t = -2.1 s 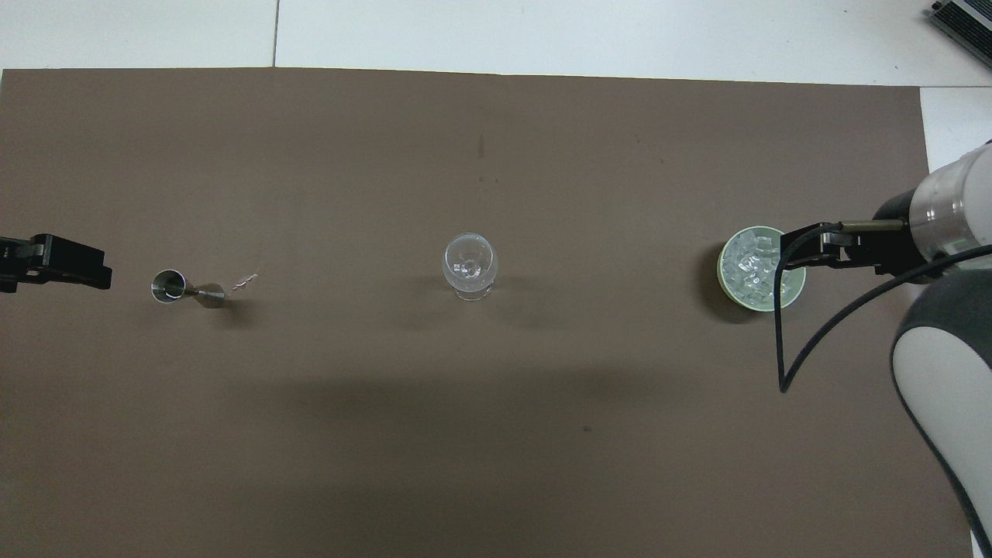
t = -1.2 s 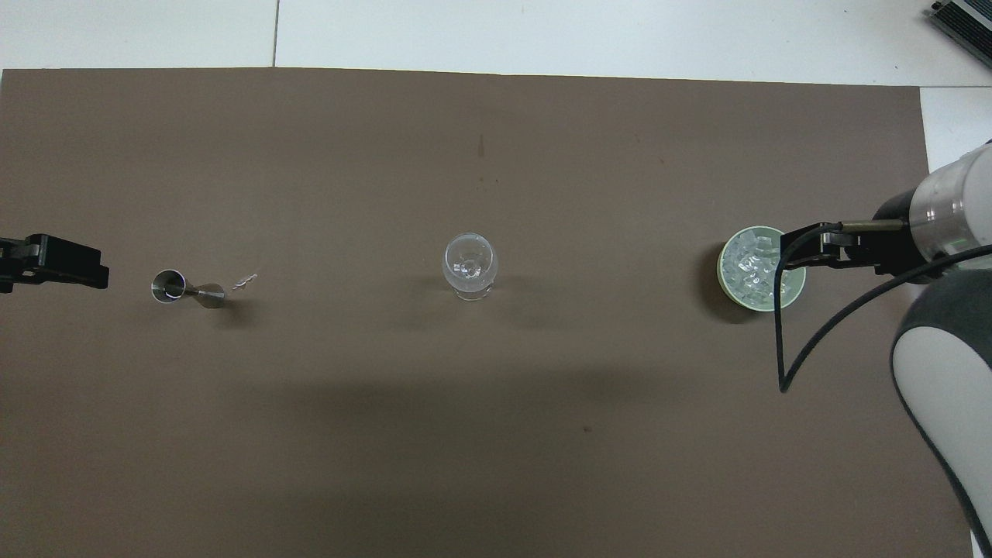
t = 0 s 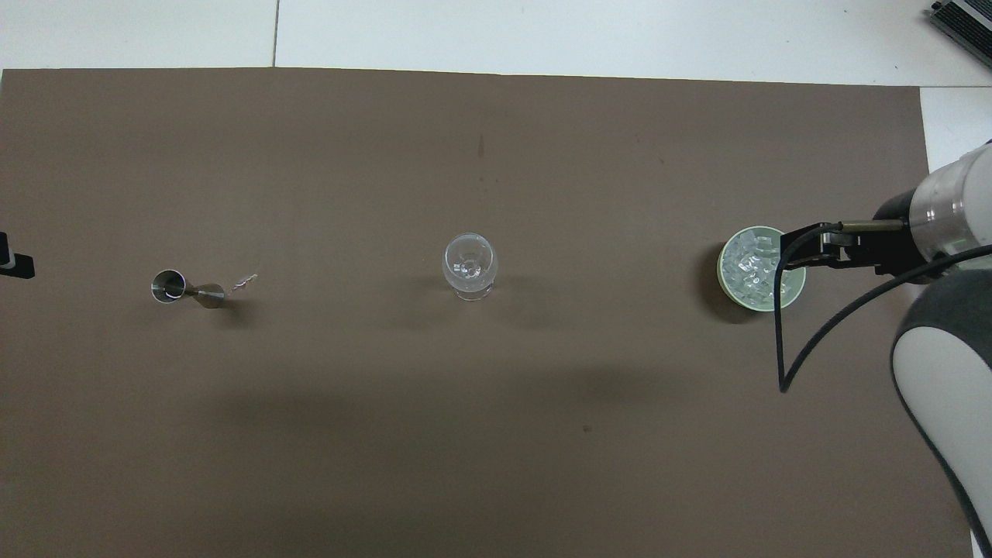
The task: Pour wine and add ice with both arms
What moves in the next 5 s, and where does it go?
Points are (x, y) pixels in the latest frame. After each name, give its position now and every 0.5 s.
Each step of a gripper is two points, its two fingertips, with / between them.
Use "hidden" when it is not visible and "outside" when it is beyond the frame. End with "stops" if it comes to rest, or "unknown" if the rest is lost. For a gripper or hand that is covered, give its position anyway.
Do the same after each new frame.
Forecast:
robot's left gripper: (4, 272)/outside (13, 277)/outside (37, 264)/(11, 331) (57, 259)/(48, 329) (70, 260)/(66, 327) (73, 264)/(71, 330) (94, 269)/(91, 331) (115, 271)/(111, 331) (140, 264)/(136, 323) (158, 267)/(152, 324) (177, 267)/(170, 323)

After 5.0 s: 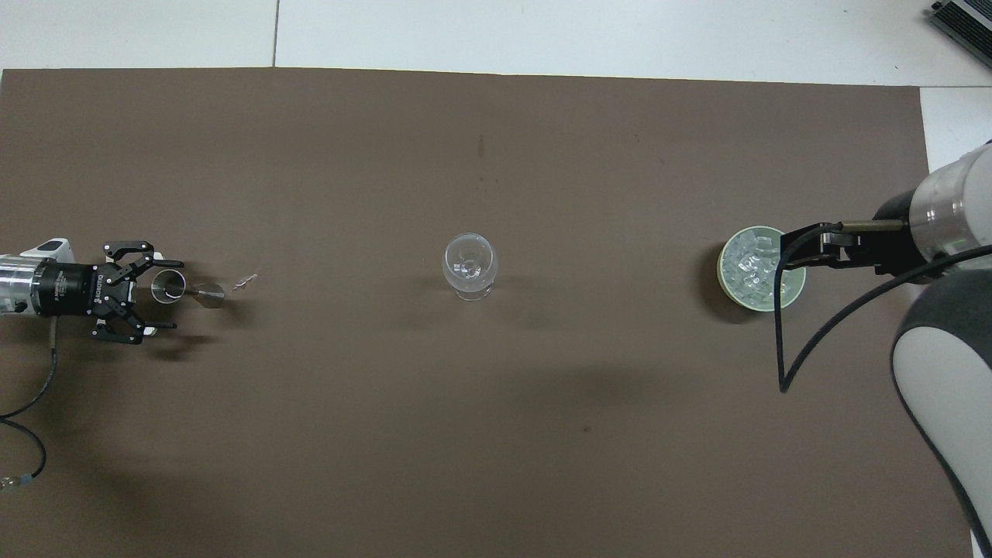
robot's left gripper: (175, 268)/(168, 324) (183, 266)/(176, 322) (187, 268)/(180, 321) (191, 269)/(185, 314) (192, 271)/(188, 312) (194, 276)/(190, 309) (194, 278)/(191, 308) (195, 281)/(192, 305) stops

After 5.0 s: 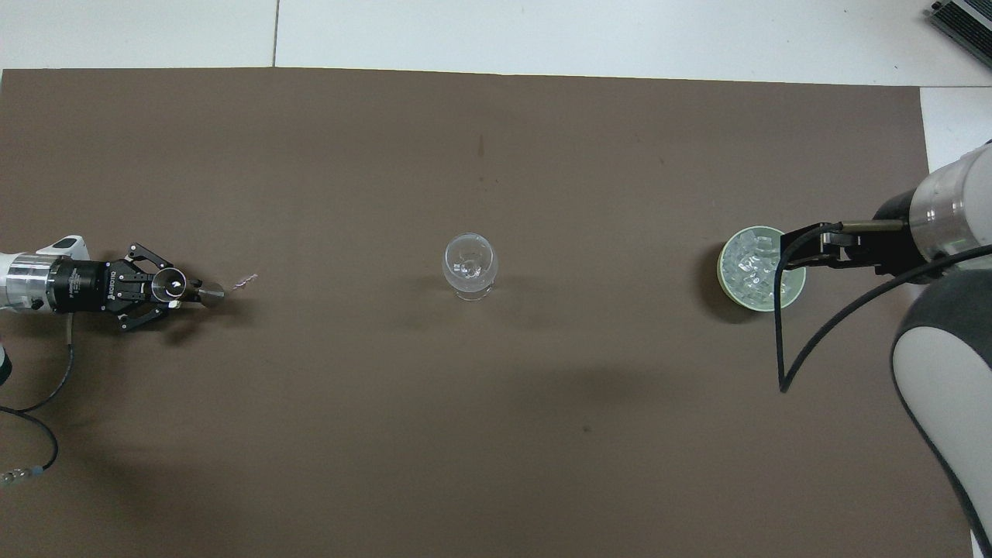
steel jigger: (186, 288) (188, 282) (200, 263) (231, 227) (277, 197) (306, 183) (349, 184) (375, 193) (374, 201) (398, 212) (410, 221)
robot's left gripper: (194, 284)/(192, 297) (195, 277)/(194, 290) (207, 254)/(206, 268) (241, 217)/(241, 231) (290, 189)/(290, 203) (314, 181)/(315, 196) (352, 184)/(354, 199) (371, 194)/(373, 209) (379, 204)/(383, 219) (394, 209)/(398, 224) (398, 214)/(402, 229)

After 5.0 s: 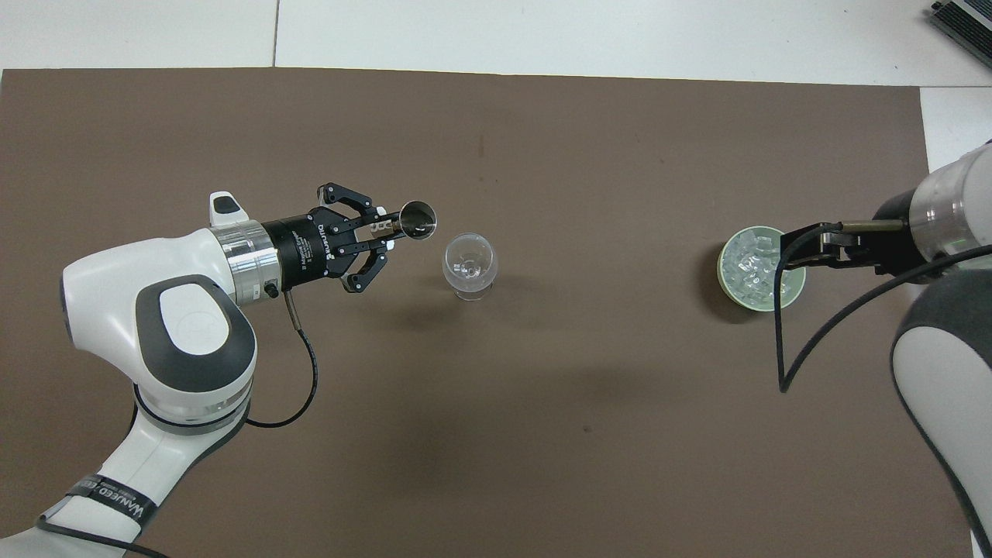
steel jigger: (411, 222) (421, 230) stops
robot's left gripper: (398, 215)/(402, 230) (405, 221)/(410, 236) (414, 225)/(418, 240) (413, 225)/(416, 240) (415, 226)/(418, 240) (419, 227)/(421, 241) (417, 226)/(419, 240) stops

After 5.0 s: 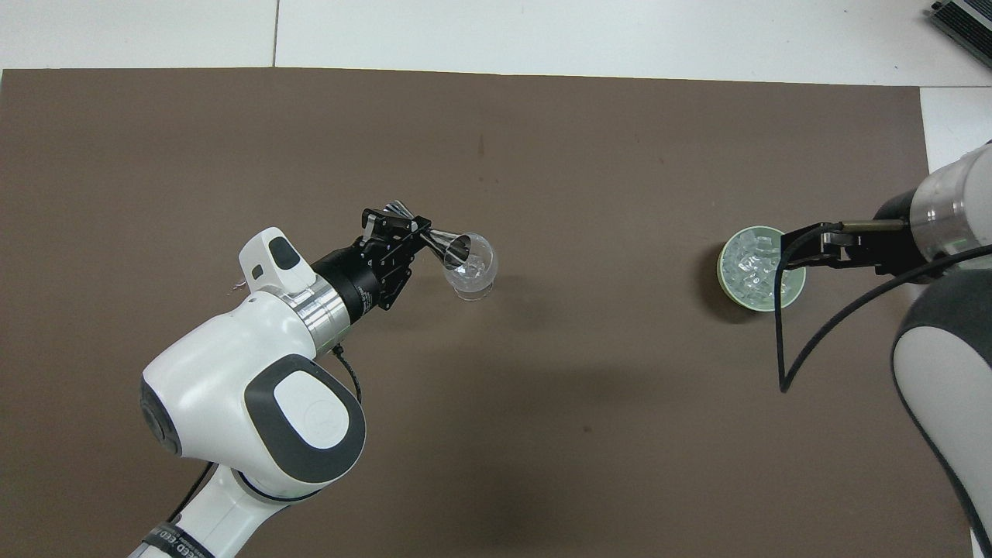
steel jigger: (428, 234) (430, 230) (430, 225) (428, 220) (428, 214) (432, 211) (439, 211) (439, 212) (408, 200) (311, 213) (211, 255)
robot's left gripper: (422, 220)/(422, 233) (425, 215)/(424, 228) (425, 209)/(423, 222) (424, 207)/(420, 219) (425, 201)/(420, 212) (432, 201)/(425, 210) (438, 199)/(431, 208) (437, 200)/(432, 210) (405, 183)/(404, 196) (308, 191)/(311, 207) (208, 241)/(213, 257)

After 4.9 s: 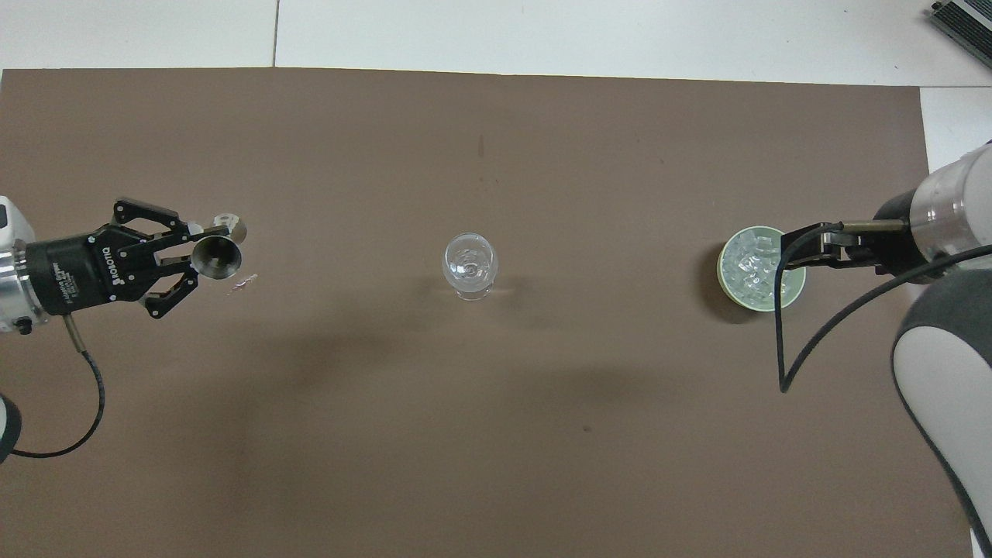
steel jigger: (220, 250) (183, 271) (172, 268) (173, 269) (179, 272) (182, 274) (186, 275) stops
robot's left gripper: (225, 230)/(229, 247) (187, 261)/(191, 277) (181, 262)/(182, 277) (180, 265)/(181, 279) (187, 269)/(188, 282) (190, 272)/(191, 285) (193, 273)/(194, 286) (195, 273)/(195, 286) (194, 272)/(195, 284) stops

